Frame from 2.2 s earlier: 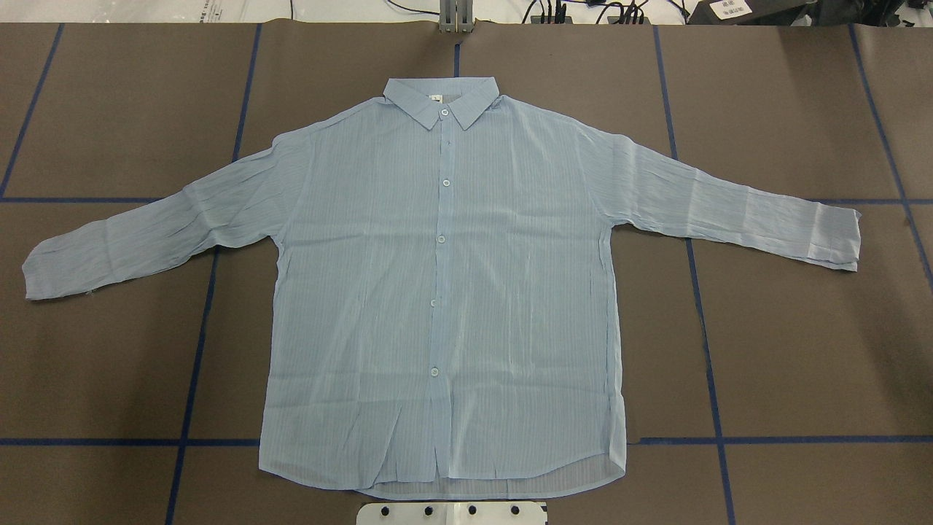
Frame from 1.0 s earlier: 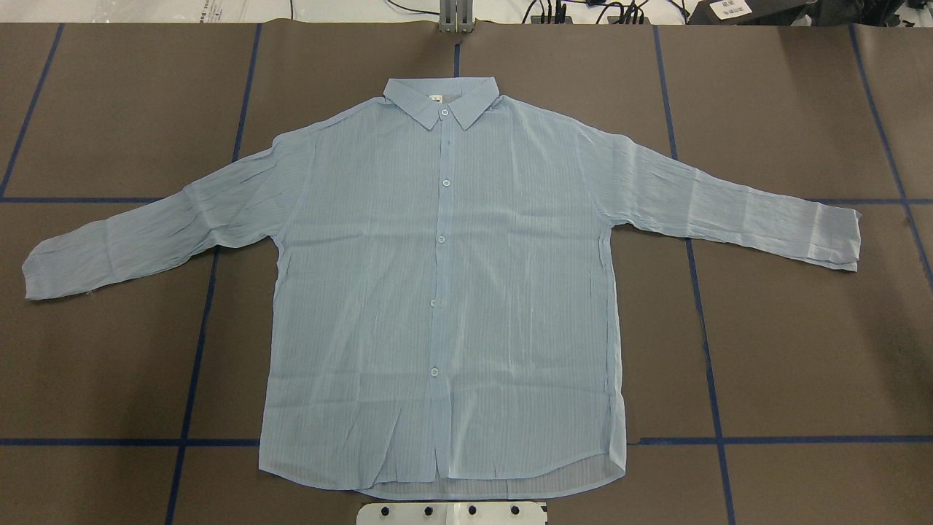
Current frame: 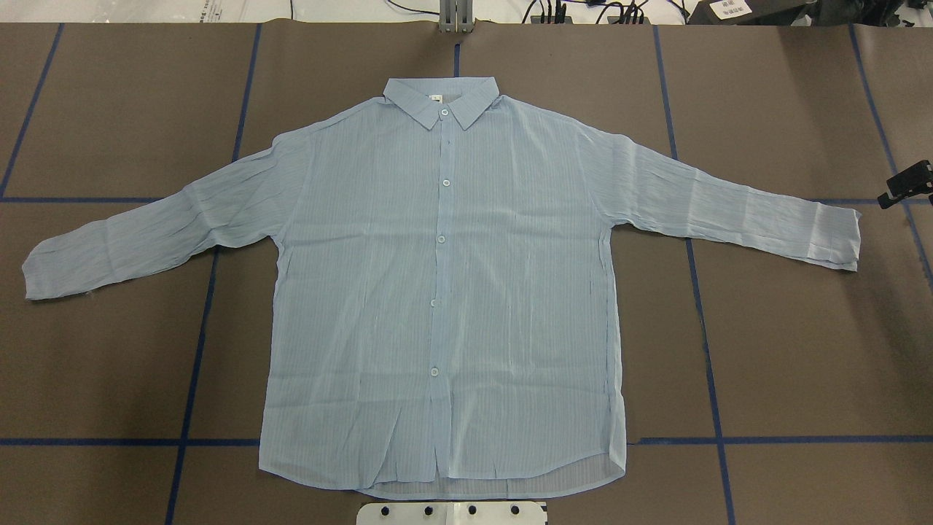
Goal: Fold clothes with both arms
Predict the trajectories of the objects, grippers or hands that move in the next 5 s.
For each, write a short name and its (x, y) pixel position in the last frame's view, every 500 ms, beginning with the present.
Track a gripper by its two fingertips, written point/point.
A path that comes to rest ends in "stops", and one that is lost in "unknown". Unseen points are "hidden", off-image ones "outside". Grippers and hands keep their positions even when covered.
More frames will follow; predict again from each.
light blue shirt: (439, 286) (439, 286) (439, 286) (439, 286) (439, 286) (439, 286) (438, 286) (436, 286) (425, 287) (417, 289) (412, 291)
robot's right gripper: (878, 204)/(926, 204) (854, 212)/(898, 215) (846, 214)/(890, 216) (833, 206)/(874, 208) (833, 210)/(869, 212) (838, 215)/(865, 217) (844, 212)/(845, 212) (797, 189)/(798, 189) (632, 188)/(633, 188) (477, 145)/(477, 145) (395, 169)/(395, 169)

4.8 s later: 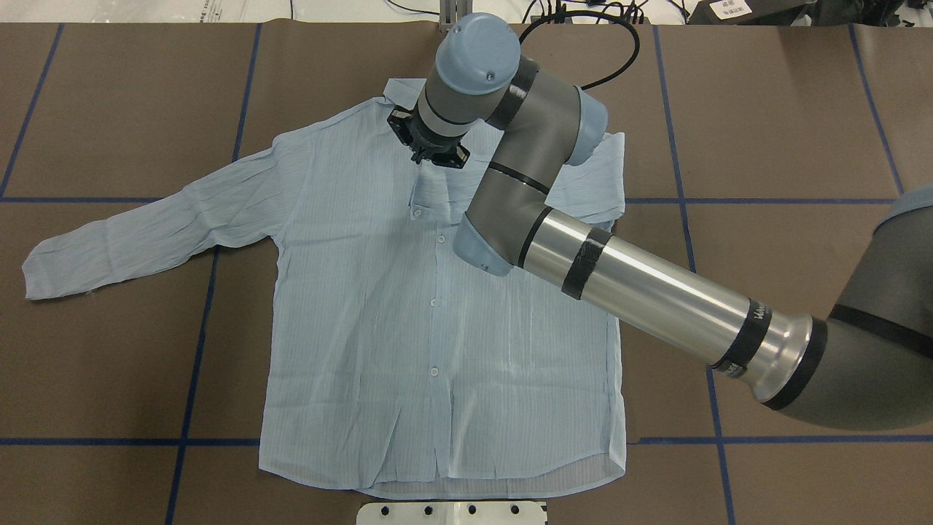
light blue shirt: (413, 290) (411, 292) (411, 292) (411, 292) (411, 292) (411, 292) (411, 292) (411, 292) (418, 292) (427, 292) (434, 293)
robot's left gripper: outside outside outside outside outside/(24, 231) outside/(37, 250) (17, 256)/(46, 263) (29, 263)/(46, 266) (71, 252)/(71, 252) (189, 211)/(189, 211) (367, 214)/(367, 214)
robot's right gripper: (420, 157)/(420, 157) (382, 177)/(383, 178) (375, 178)/(376, 179) (352, 158)/(386, 180) (366, 140)/(412, 172) (405, 132)/(450, 166) (414, 134)/(458, 168) (414, 135)/(458, 169) (434, 127)/(478, 162) (518, 110)/(559, 147) (607, 103)/(649, 135)

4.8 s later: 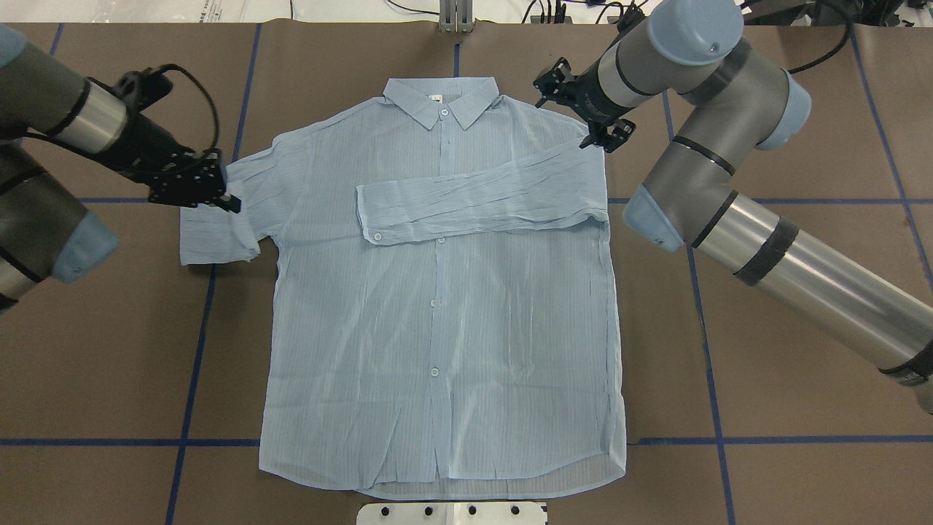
robot's left gripper: (291, 211)/(292, 211) (456, 208)/(456, 208) (513, 205)/(514, 204) (515, 225)/(545, 207) (459, 249)/(500, 225) (401, 251)/(441, 227) (396, 249)/(435, 225) (396, 250)/(435, 226) (396, 249)/(435, 225) (395, 249)/(434, 225) (385, 255)/(424, 230)
robot's right gripper: (569, 104)/(610, 138) (638, 107)/(681, 138) (663, 122)/(706, 152) (657, 135)/(700, 165) (600, 233)/(645, 262) (572, 400)/(627, 425) (586, 460)/(640, 481) (596, 435)/(642, 453) (592, 438)/(629, 452) (599, 445)/(620, 453) (612, 448)/(612, 448)

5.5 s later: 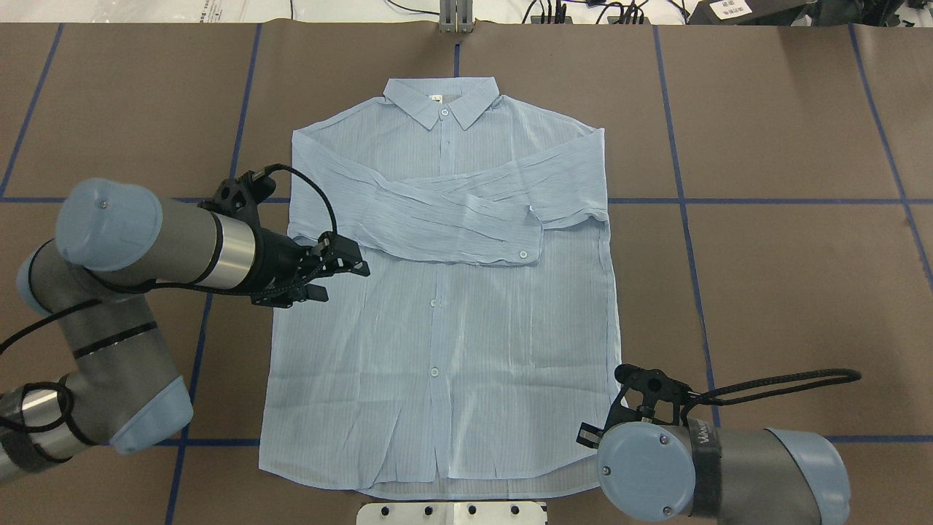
robot's left gripper: (329, 296)/(367, 273) (306, 373)/(342, 358) (267, 413)/(303, 400) (244, 438)/(282, 424) (248, 460)/(285, 444) (257, 458)/(279, 449) (254, 465)/(282, 452) (257, 470)/(280, 461) (269, 467)/(269, 467) (268, 473)/(268, 473) (275, 438)/(275, 438)
robot's right gripper: (623, 446)/(623, 446) (629, 448)/(629, 448) (629, 448)/(629, 448) (628, 449)/(628, 449) (628, 448)/(628, 448) (625, 448)/(625, 448) (625, 448)/(625, 448) (625, 449)/(625, 449) (625, 449)/(625, 449) (630, 448)/(630, 448) (636, 415)/(636, 415)

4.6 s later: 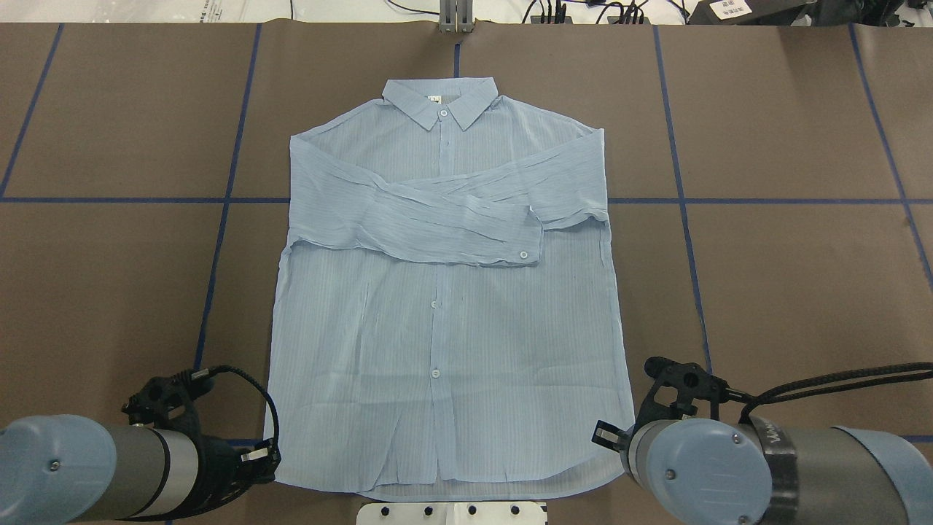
light blue shirt: (446, 298) (447, 288) (447, 258) (447, 225) (446, 193) stops
robot's left gripper: (270, 474)/(270, 474) (274, 399)/(274, 399) (270, 262)/(270, 262) (272, 164)/(272, 164) (279, 122)/(279, 122) (284, 129)/(284, 129) (288, 130)/(288, 130) (285, 131)/(293, 128) (280, 128)/(298, 120) stops
robot's right gripper: (633, 447)/(633, 447) (632, 392)/(632, 392) (625, 293)/(625, 293) (620, 194)/(620, 194) (604, 135)/(604, 135) (605, 135)/(605, 135) (607, 137)/(607, 137) (594, 137)/(614, 148) (600, 165)/(645, 191) (592, 211)/(630, 245) (599, 228)/(629, 264)

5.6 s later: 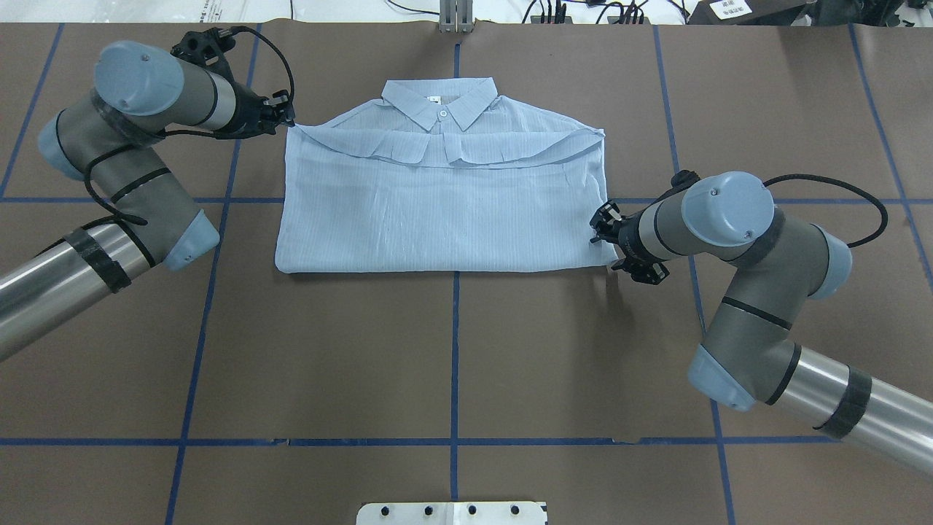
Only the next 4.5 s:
light blue shirt: (446, 188) (452, 194) (487, 231) (558, 317) (570, 359) (572, 364) (573, 365) (573, 365) (572, 363) (563, 350)
robot's left gripper: (274, 130)/(292, 123) (273, 131)/(290, 124) (274, 130)/(292, 123) (279, 136)/(297, 129) (302, 174)/(320, 164) (352, 267)/(374, 250) (362, 322)/(387, 302) (359, 329)/(383, 309) (369, 313)/(372, 311) (359, 238)/(359, 238)
robot's right gripper: (595, 238)/(617, 266) (602, 258)/(603, 259) (648, 337)/(648, 337) (676, 494)/(677, 495) outside (642, 438)/(700, 489) (641, 266)/(679, 319) (647, 231)/(681, 284) (647, 230)/(682, 283) (640, 234)/(674, 286)

